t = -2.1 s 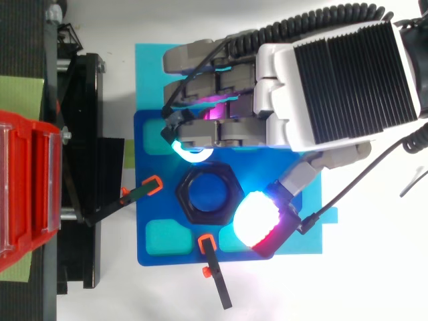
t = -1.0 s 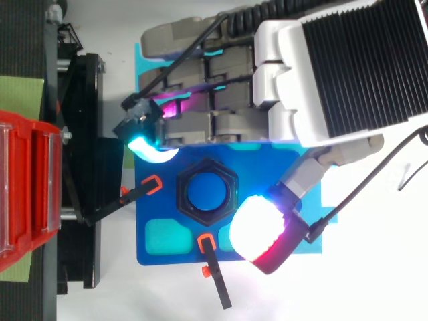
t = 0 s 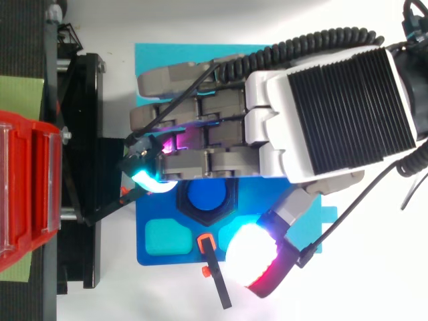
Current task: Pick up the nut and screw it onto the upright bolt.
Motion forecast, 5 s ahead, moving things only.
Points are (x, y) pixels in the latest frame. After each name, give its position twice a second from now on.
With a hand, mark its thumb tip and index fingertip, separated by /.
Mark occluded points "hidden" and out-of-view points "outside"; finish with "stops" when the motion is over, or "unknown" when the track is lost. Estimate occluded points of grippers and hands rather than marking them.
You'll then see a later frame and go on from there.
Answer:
robot hand with glowing fingertips: (243, 262)/(150, 181) (247, 246)/(167, 171) (254, 223)/(195, 151) (265, 195)/(207, 123) (256, 219)/(176, 146) (247, 243)/(144, 169) (247, 259)/(138, 186) (252, 269)/(149, 199) (256, 260)/(155, 193) (267, 232)/(173, 170) (276, 213)/(203, 153)

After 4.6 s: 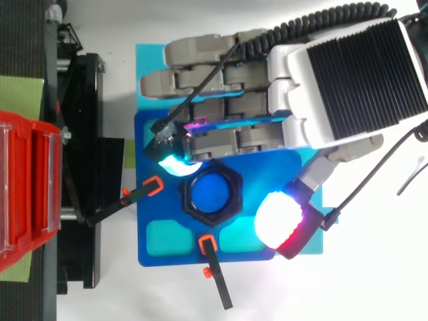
robot hand with glowing fingertips: (270, 226)/(177, 165) (278, 210)/(209, 150) (275, 210)/(209, 151) (266, 222)/(189, 163) (257, 233)/(168, 174) (249, 236)/(162, 178) (249, 223)/(175, 167) (256, 204)/(196, 149) (262, 187)/(206, 133) (254, 196)/(166, 130) (238, 219)/(150, 153)

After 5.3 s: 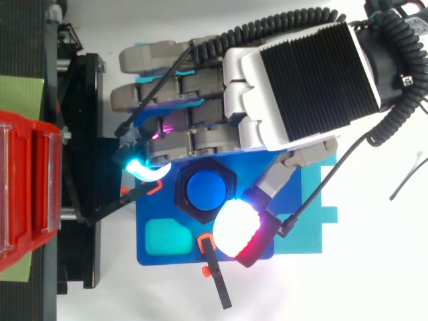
robot hand with glowing fingertips: (229, 234)/(144, 171) (232, 239)/(159, 179) (235, 227)/(169, 172) (245, 208)/(183, 152) (259, 171)/(199, 114) (267, 152)/(206, 90) (256, 186)/(190, 123) (245, 221)/(173, 156) (236, 246)/(162, 181) (242, 228)/(176, 164) (252, 201)/(196, 142)

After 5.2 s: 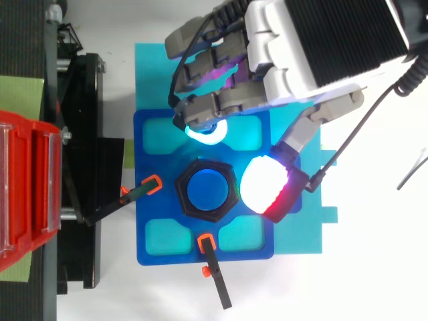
robot hand with glowing fingertips: (256, 191)/(205, 134) (260, 181)/(190, 119) (251, 200)/(164, 134) (240, 235)/(159, 172) (237, 251)/(159, 186) (240, 237)/(169, 172) (253, 206)/(191, 147) (262, 185)/(189, 123) (251, 199)/(165, 133) (241, 232)/(159, 166) (240, 242)/(166, 176)

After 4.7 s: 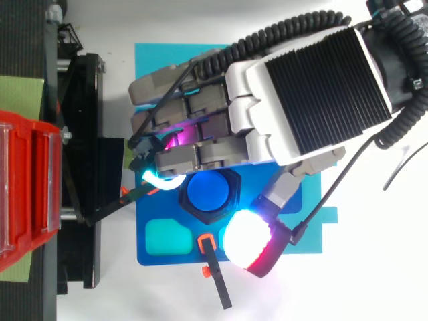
robot hand with glowing fingertips: (239, 245)/(162, 179) (241, 240)/(168, 174) (245, 226)/(178, 162) (250, 211)/(189, 147) (255, 195)/(199, 133) (248, 221)/(178, 158) (241, 247)/(157, 184) (242, 243)/(162, 181) (245, 234)/(170, 171) (251, 220)/(183, 157) (259, 201)/(202, 140)

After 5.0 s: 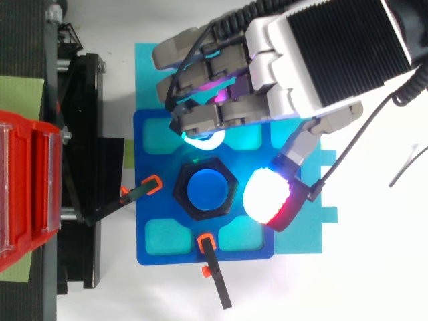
robot hand with glowing fingertips: (259, 201)/(202, 140) (262, 197)/(179, 134) (257, 210)/(153, 148) (240, 251)/(120, 195) (246, 245)/(134, 195) (254, 234)/(149, 187) (261, 219)/(160, 172) (265, 209)/(169, 161) (268, 203)/(179, 154) (272, 198)/(183, 150) (269, 200)/(170, 154)

